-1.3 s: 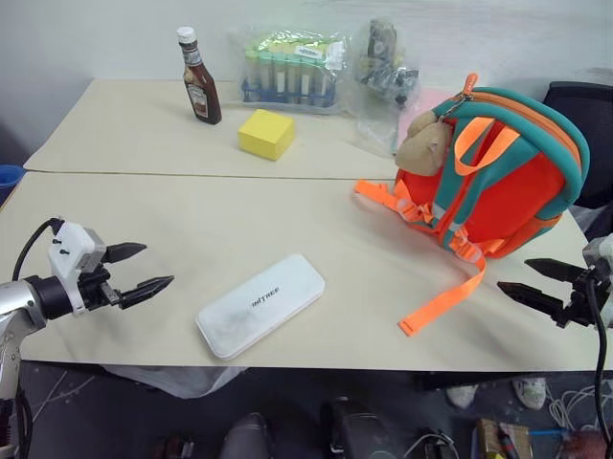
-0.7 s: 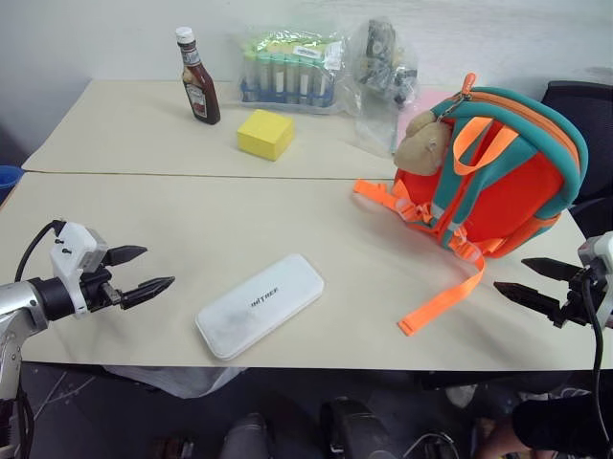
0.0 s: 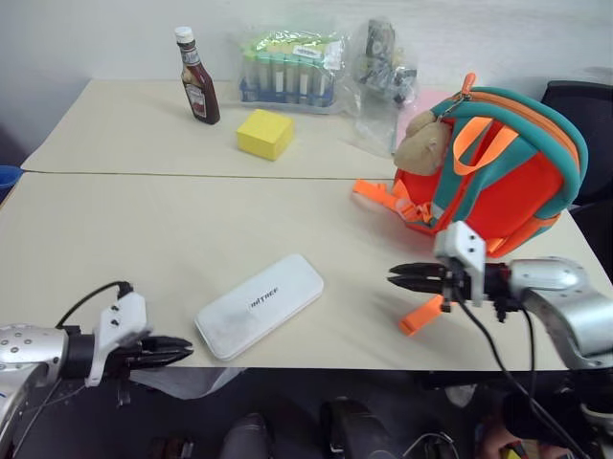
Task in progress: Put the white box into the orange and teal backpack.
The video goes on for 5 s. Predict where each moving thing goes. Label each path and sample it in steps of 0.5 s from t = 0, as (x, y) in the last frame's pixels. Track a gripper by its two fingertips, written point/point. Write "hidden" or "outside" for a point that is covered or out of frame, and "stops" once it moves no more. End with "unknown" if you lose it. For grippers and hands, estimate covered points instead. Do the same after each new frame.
white box: (260, 306) (267, 291) (280, 272) (275, 274) (278, 271) (282, 272) (282, 272) (291, 266) (301, 256) (279, 194) (257, 169)
orange and teal backpack: (492, 173) (492, 173) (492, 173) (492, 173) (492, 173) (492, 173) (492, 173) (492, 173) (492, 173) (492, 173) (487, 162)
beige plush keychain: (422, 145) (422, 145) (422, 145) (422, 145) (422, 145) (422, 145) (422, 145) (422, 145) (422, 145) (422, 145) (417, 130)
left gripper: (193, 344)/(193, 352) (208, 326)/(208, 330) (222, 294)/(222, 298) (211, 283)/(211, 287) (219, 260)/(219, 265) (214, 243)/(216, 241) (230, 272)/(236, 266) (265, 269)/(269, 257) (270, 258)/(275, 251) (245, 210)/(248, 201) (233, 187)/(236, 177)
right gripper: (388, 271)/(387, 278) (352, 277)/(352, 281) (342, 282)/(342, 286) (343, 270)/(343, 273) (338, 278)/(338, 282) (347, 278)/(347, 282) (350, 273)/(350, 277) (350, 273)/(350, 276) (354, 275)/(354, 279) (479, 222)/(442, 235) (443, 169)/(410, 180)

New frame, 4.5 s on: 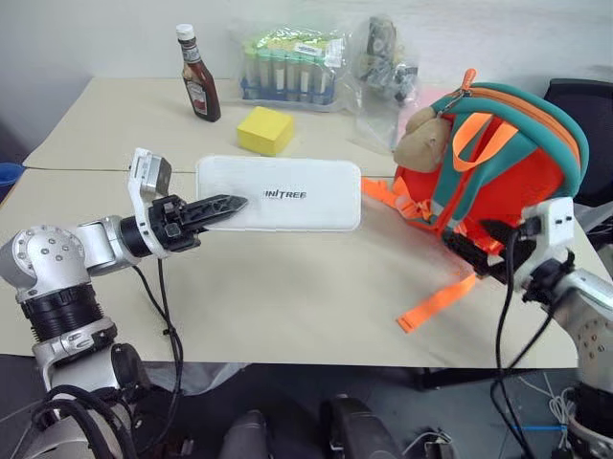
white box: (279, 194) (257, 169) (222, 128) (271, 90) (315, 137) hidden hidden hidden hidden hidden hidden
orange and teal backpack: (492, 173) (487, 162) (479, 171) (439, 213) (448, 211) (441, 211) (433, 211) (434, 213) stops
beige plush keychain: (422, 145) (417, 130) (401, 151) (374, 216) (382, 210) (361, 217) (340, 224) (329, 179) (333, 168) (315, 170) (302, 194)
left gripper: (245, 210)/(248, 201) (233, 187)/(236, 177) (209, 152)/(210, 141) (241, 122)/(243, 111) (282, 161)/(285, 164) (330, 170)/(334, 183) (379, 180)/(383, 202) (319, 149)/(331, 200) (331, 145)/(344, 186) (303, 156)/(311, 178) (292, 185)/(296, 198)
right gripper: (479, 222)/(442, 235) (443, 169)/(410, 180) (404, 189)/(390, 200) (418, 260)/(410, 276) (436, 261)/(431, 275) (417, 259)/(411, 273) (398, 256)/(392, 272) stops

